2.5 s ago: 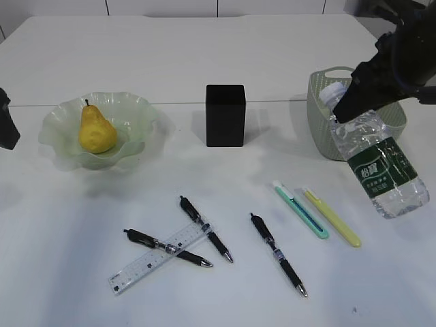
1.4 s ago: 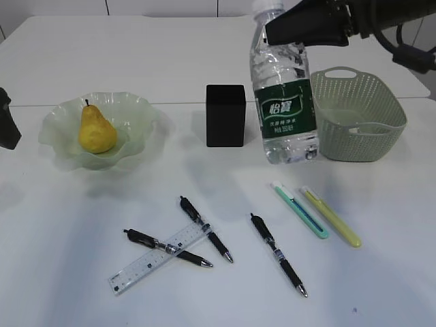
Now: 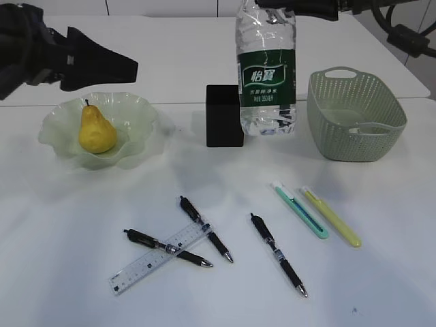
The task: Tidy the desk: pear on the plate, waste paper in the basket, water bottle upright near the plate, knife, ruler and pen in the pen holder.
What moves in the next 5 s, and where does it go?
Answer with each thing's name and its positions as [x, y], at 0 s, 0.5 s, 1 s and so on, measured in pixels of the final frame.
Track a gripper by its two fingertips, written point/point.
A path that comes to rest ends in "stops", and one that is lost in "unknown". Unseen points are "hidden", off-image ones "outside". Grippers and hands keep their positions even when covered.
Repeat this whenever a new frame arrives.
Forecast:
clear water bottle with green label: [266, 59] [265, 55] [264, 54] [264, 47] [261, 46] [255, 48] [252, 48] [252, 49] [252, 49] [249, 50] [216, 44]
robot's left gripper: [115, 65]/[133, 68] [167, 50]/[179, 47] [210, 72]/[228, 73] [225, 52]/[243, 50] [259, 47]/[276, 45] [273, 36]/[290, 32] [274, 36]/[289, 31] [275, 36]/[287, 33] [275, 36]/[287, 33] [272, 37]/[283, 34] [245, 34]/[256, 32]
robot's right gripper: outside/[265, 0] outside outside outside outside outside outside outside outside outside outside

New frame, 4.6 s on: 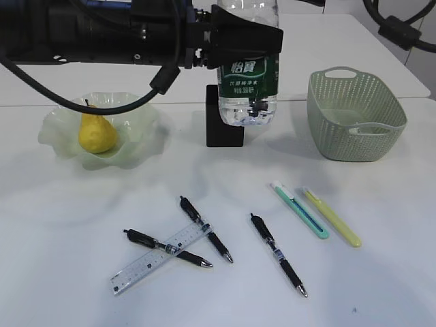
clear water bottle with green label: [248, 50] [204, 42] [159, 34] [132, 37] [128, 55] [123, 73] [132, 89] [143, 104] [146, 115] [128, 118] [131, 138]
robot's left gripper: [269, 37]/[280, 35] [237, 33]/[248, 31] [188, 16]/[196, 18] [140, 16]/[148, 20] [130, 44]/[140, 50] [138, 65]/[150, 75] [148, 88]/[159, 97] [155, 88]/[164, 98] [165, 108]/[171, 122] [146, 111]/[152, 124] [149, 129]/[154, 142]
robot's right gripper: outside outside [278, 61]/[295, 63] [342, 107]/[371, 107] [365, 132]/[396, 131] [367, 143]/[398, 143] [367, 143]/[398, 143] [372, 144]/[403, 143] stops

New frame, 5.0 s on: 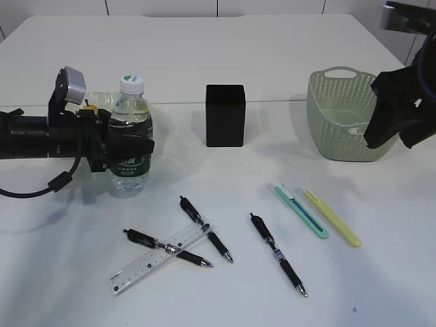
clear water bottle with green label: [131, 137] [136, 150] [138, 151] [135, 151] [132, 151] stops
robot's left gripper: [149, 128]/[154, 141] [153, 142]/[158, 154] [154, 144]/[160, 157] [154, 143]/[160, 157] [154, 142]/[160, 159] [147, 137]/[154, 156] [142, 110]/[151, 131] [133, 69]/[143, 91] [109, 62]/[123, 77] [60, 77]/[79, 90] outside/[17, 120]

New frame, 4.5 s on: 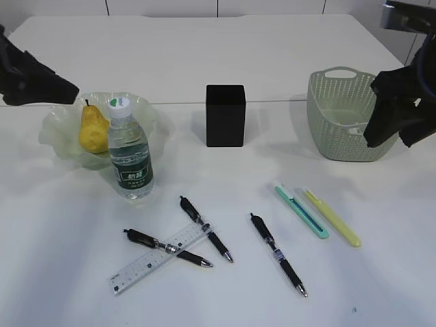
robot's left gripper: [57, 77]/[76, 91] outside/[15, 121] outside outside outside stops
robot's right gripper: [372, 142]/[403, 141] [371, 139]/[402, 138] [336, 144]/[366, 136] [290, 145]/[315, 137] [282, 177]/[305, 169] [276, 190]/[298, 183] [273, 191]/[295, 183] [272, 193]/[293, 186] [270, 191]/[291, 184] [270, 196]/[291, 189] [275, 194]/[287, 190]

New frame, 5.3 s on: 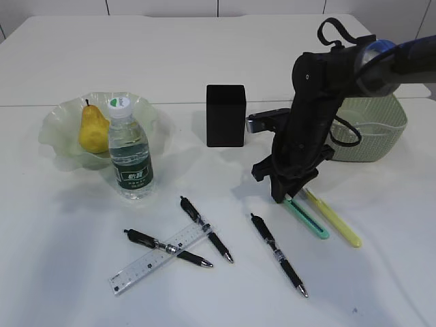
teal utility knife: [302, 213] [294, 184] [286, 155] [270, 119] [253, 77] [243, 60] [235, 59] [231, 79] [231, 96] [226, 103] [222, 108]
robot's right gripper: [277, 199]/[288, 195] [279, 198]/[286, 195] [271, 156]/[278, 153] [255, 98]/[263, 97] [244, 52]/[251, 50] [243, 13]/[251, 12] [228, 30]/[235, 29] [225, 51]/[232, 49] [224, 66]/[231, 65] [222, 72]/[232, 70] [219, 75]/[235, 72]

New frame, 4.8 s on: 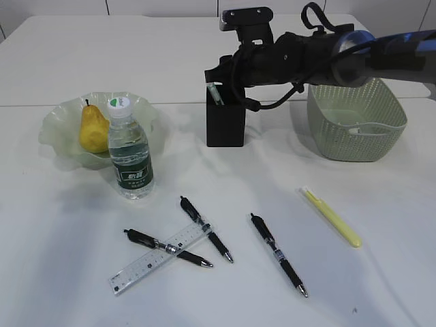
robot's right gripper: [219, 73]/[235, 70] [220, 64]/[237, 60] [272, 84]/[291, 77] [297, 126]/[316, 118] [318, 183]/[335, 174] [309, 188]/[326, 179] [306, 198]/[322, 190] [312, 202]/[328, 194] [311, 201]/[327, 194] [310, 199]/[326, 192] [308, 203]/[325, 196]

